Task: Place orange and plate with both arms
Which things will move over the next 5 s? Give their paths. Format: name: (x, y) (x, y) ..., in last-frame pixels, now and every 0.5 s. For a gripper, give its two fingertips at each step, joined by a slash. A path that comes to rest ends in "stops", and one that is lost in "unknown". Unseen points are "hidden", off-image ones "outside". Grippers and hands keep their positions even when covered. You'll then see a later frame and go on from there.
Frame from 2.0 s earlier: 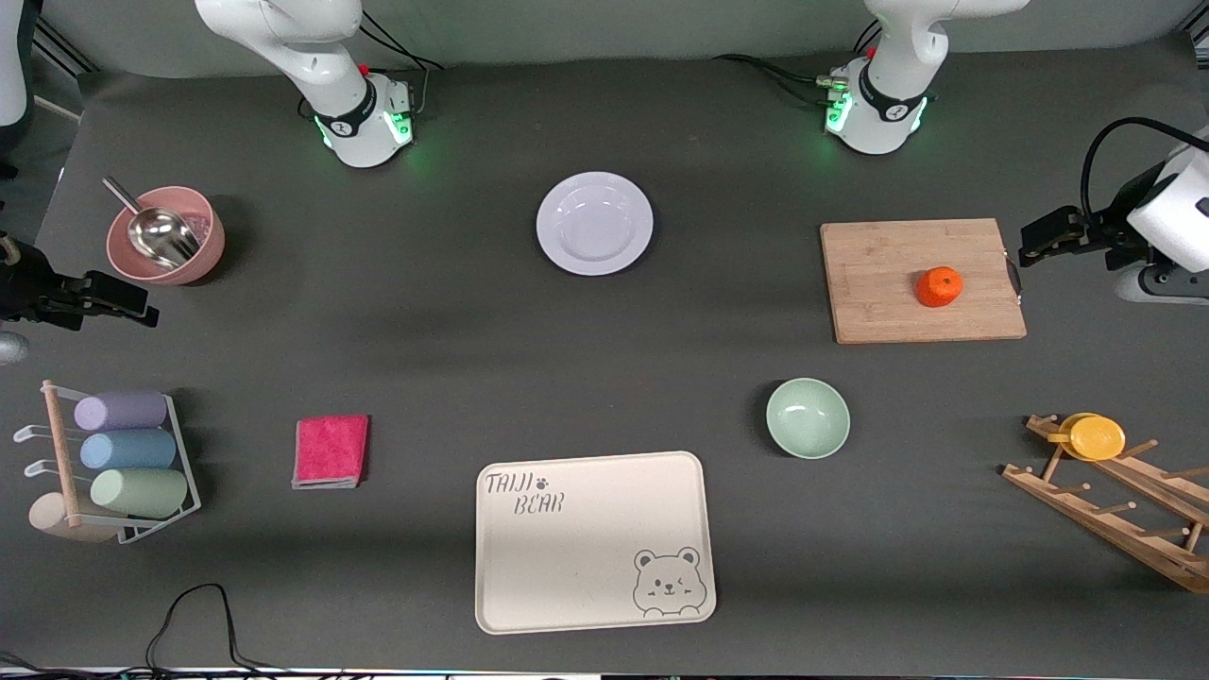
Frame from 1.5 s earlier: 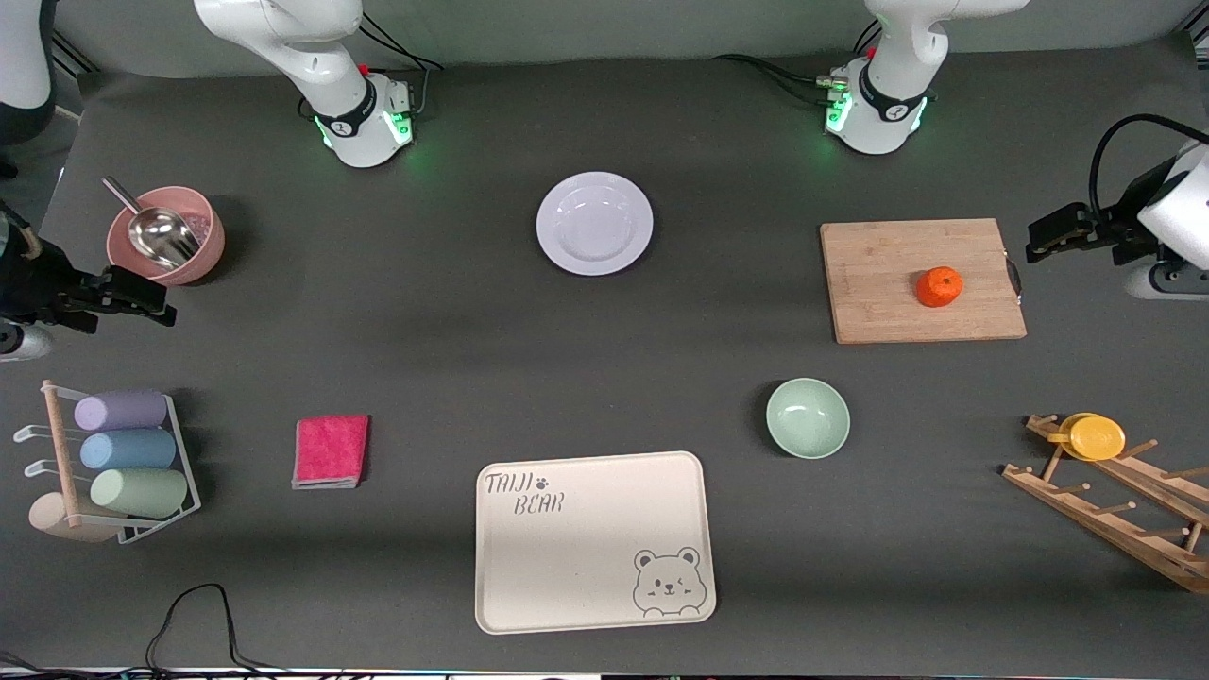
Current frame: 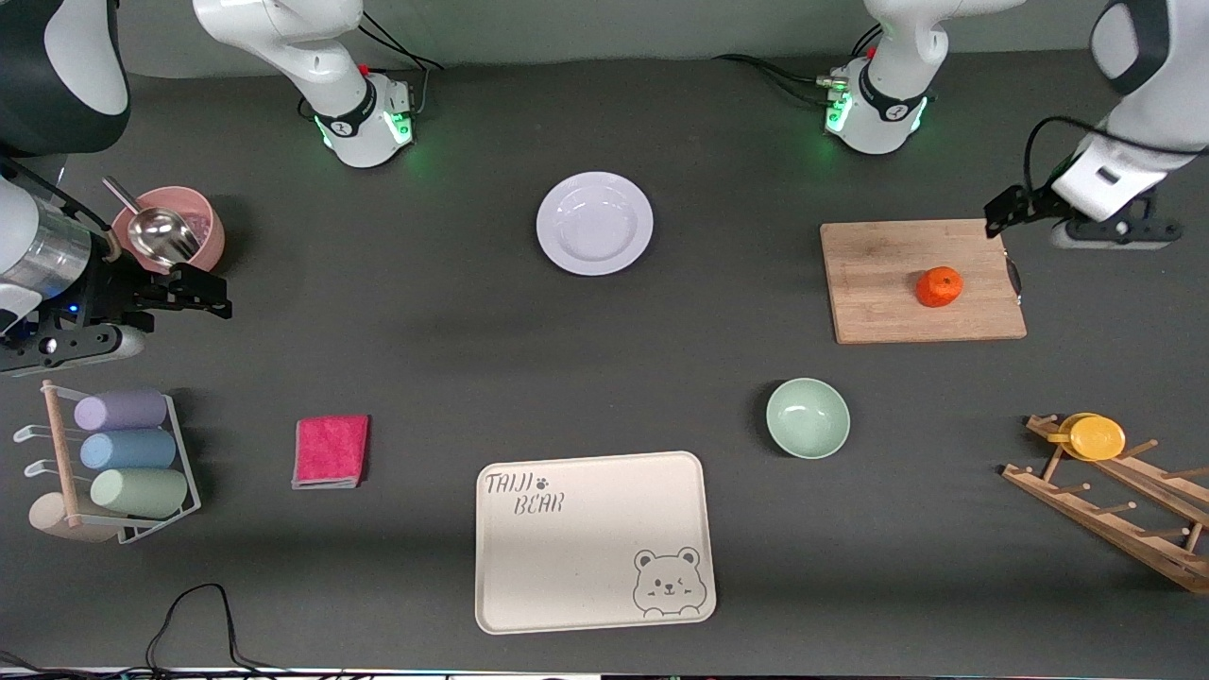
orange: (939, 285) (939, 285) (939, 286) (939, 287) (939, 287) (944, 287) (1020, 289) (1017, 260) (809, 235) (659, 196) (611, 207)
robot's left gripper: (992, 233)/(1055, 233) (959, 273)/(1015, 275) (935, 289)/(986, 291) (923, 294)/(973, 296) (922, 292)/(968, 294) (925, 295)/(960, 296) (996, 294)/(1039, 295) (1004, 266)/(1053, 265) (792, 242)/(838, 236) (623, 196)/(667, 190) (569, 189)/(609, 182)
robot's right gripper: (156, 325)/(227, 312) (156, 324)/(228, 311) (157, 324)/(228, 311) (157, 324)/(229, 311) (158, 324)/(229, 311) (158, 323)/(229, 311) (194, 316)/(215, 312) (194, 314)/(215, 311) (170, 316)/(237, 303) (195, 323)/(257, 310) (241, 337)/(294, 323)

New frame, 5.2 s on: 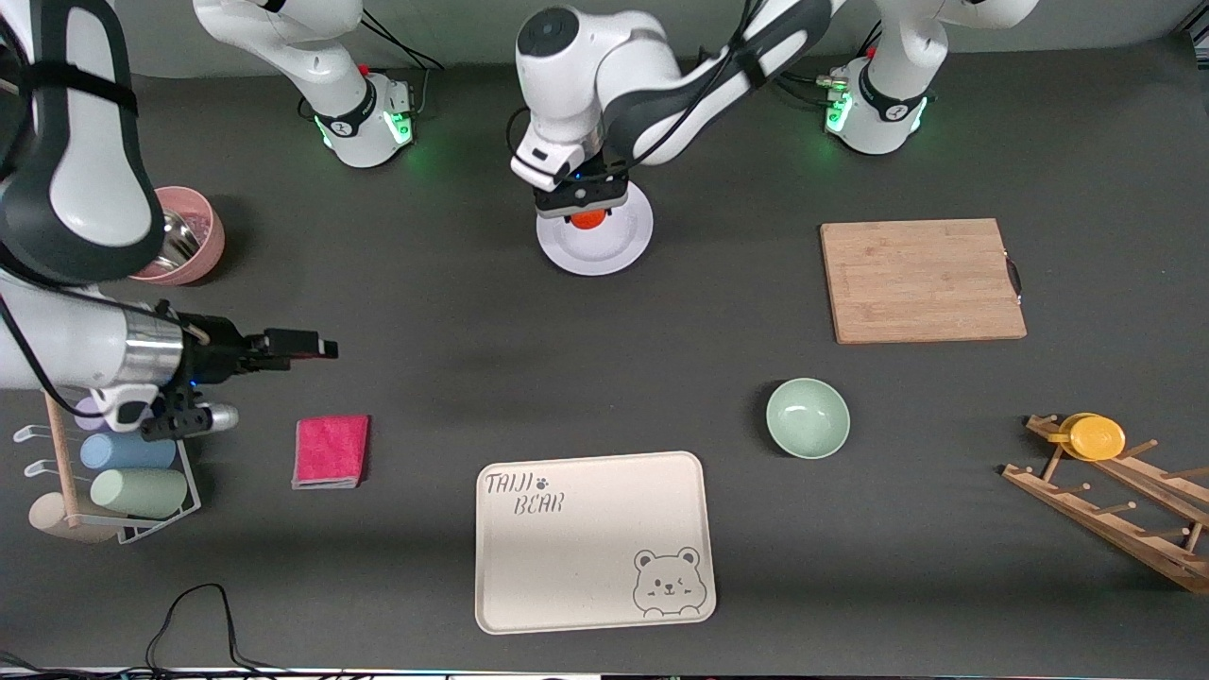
robot's left gripper: (568, 217)/(605, 210) (581, 237)/(613, 232) (580, 235)/(611, 230) (577, 228)/(608, 224) (569, 236)/(615, 229) (615, 208)/(673, 192) (806, 249)/(879, 227) (985, 282)/(1061, 266) (1063, 285)/(1141, 273) (1058, 295)/(1136, 286) (1039, 299)/(1116, 292)
robot's right gripper: (288, 360)/(333, 349) (339, 378)/(367, 377) (337, 383)/(359, 385) (358, 371)/(370, 378) (363, 363)/(370, 366) (388, 335)/(386, 335) (421, 293)/(415, 285) (442, 277)/(435, 267) (480, 270)/(476, 257) (508, 260)/(508, 244) (530, 252)/(531, 233)

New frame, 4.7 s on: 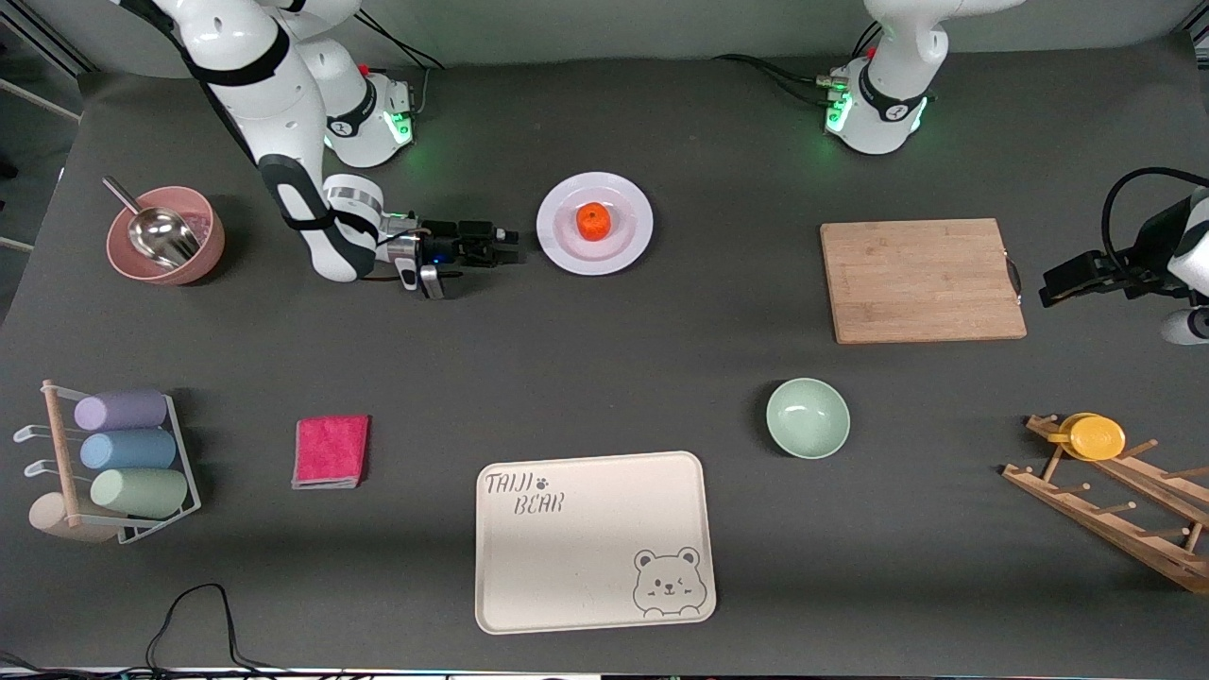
orange: (593, 221) (593, 221) (593, 221) (594, 220) (597, 218) (600, 227) (603, 238) (612, 275) (615, 323) (597, 378) (590, 434)
pale lavender plate: (595, 223) (595, 223) (595, 223) (596, 222) (598, 221) (601, 230) (605, 242) (615, 279) (619, 328) (603, 382) (595, 437)
robot's right gripper: (518, 256)/(519, 239) (537, 251)/(539, 231) (550, 247)/(552, 225) (556, 244)/(559, 227) (558, 238)/(558, 237) (558, 238)/(558, 237) (562, 262)/(562, 262) (567, 301)/(567, 300) (563, 352)/(563, 352) (535, 409)/(535, 409) (540, 459)/(540, 458)

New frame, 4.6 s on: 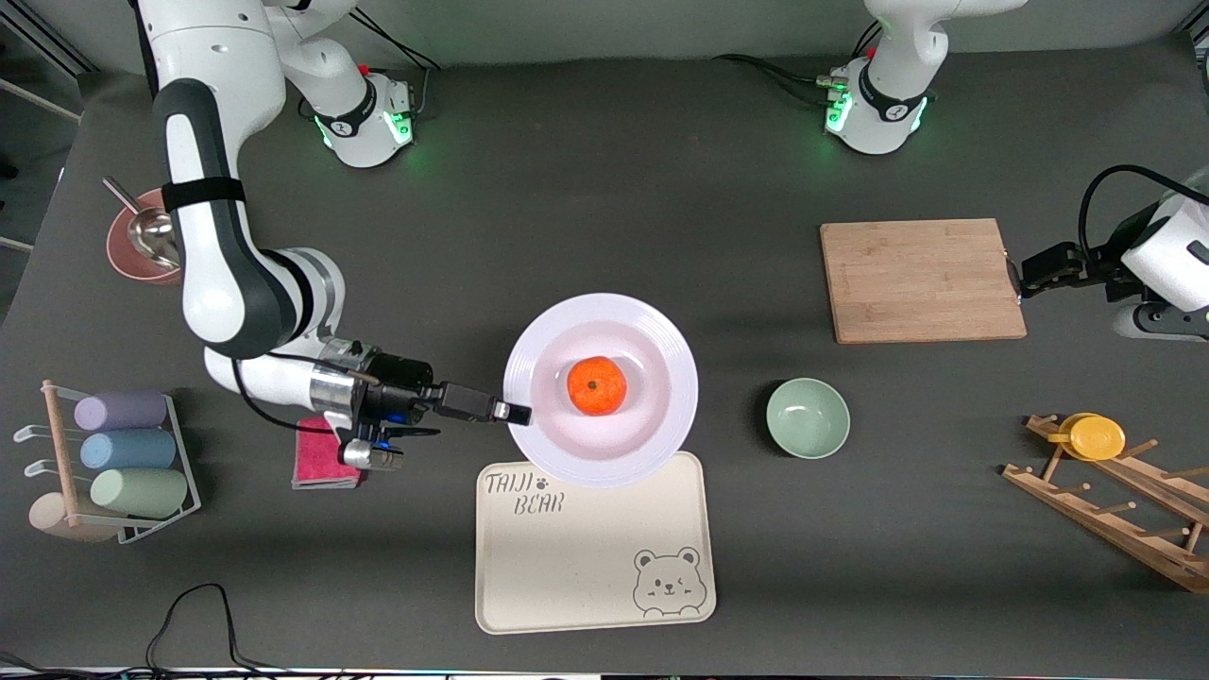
orange: (595, 385) (589, 442) (584, 496) (583, 505) (582, 508) (587, 510) stops
pale lavender plate: (601, 389) (594, 444) (588, 497) (585, 505) (584, 509) (589, 511) stops
robot's right gripper: (534, 416)/(533, 416) (537, 470)/(537, 470) (529, 519)/(529, 519) (529, 527)/(529, 527) (529, 531)/(529, 531) (537, 531)/(538, 531) (536, 532)/(536, 532) (537, 533)/(540, 531) (527, 539)/(532, 534) (505, 544)/(513, 539) (452, 509)/(471, 499)

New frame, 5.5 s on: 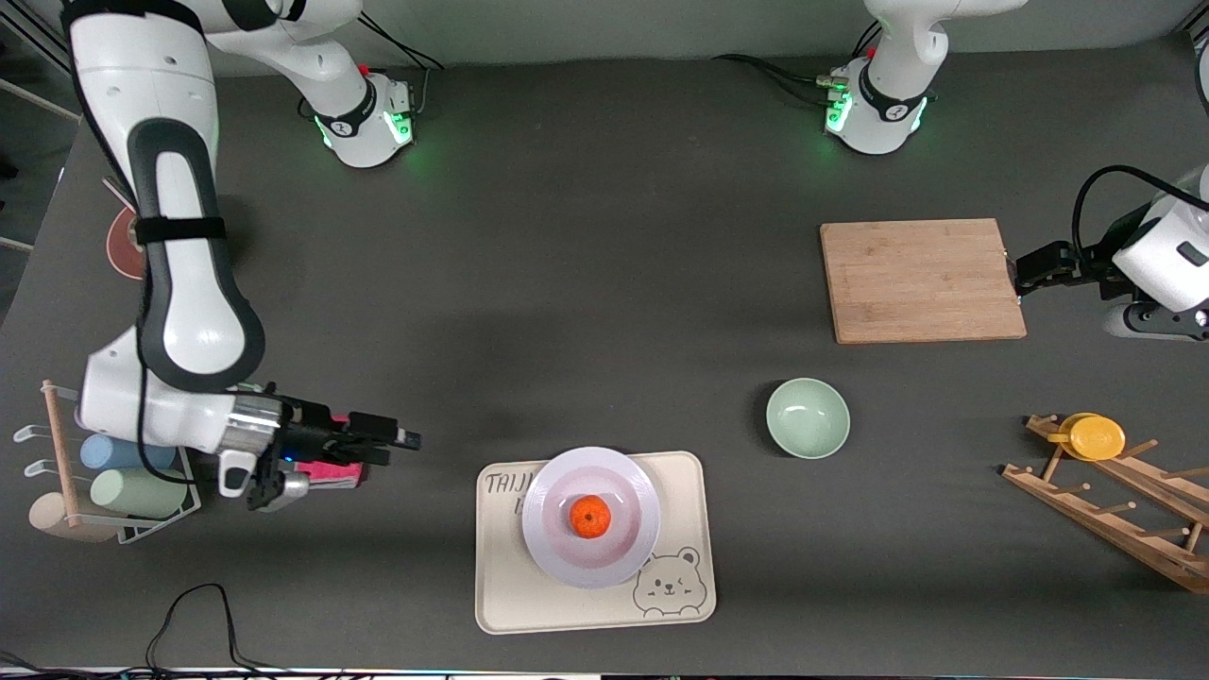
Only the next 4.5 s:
robot's right gripper: (389, 457)/(418, 443) (287, 410)/(327, 391) (206, 369)/(261, 356) (178, 336)/(240, 326) (159, 324)/(225, 316) (144, 316)/(210, 309) (156, 305)/(221, 297) (169, 287)/(234, 277) (174, 285)/(239, 273) (153, 284)/(217, 276)

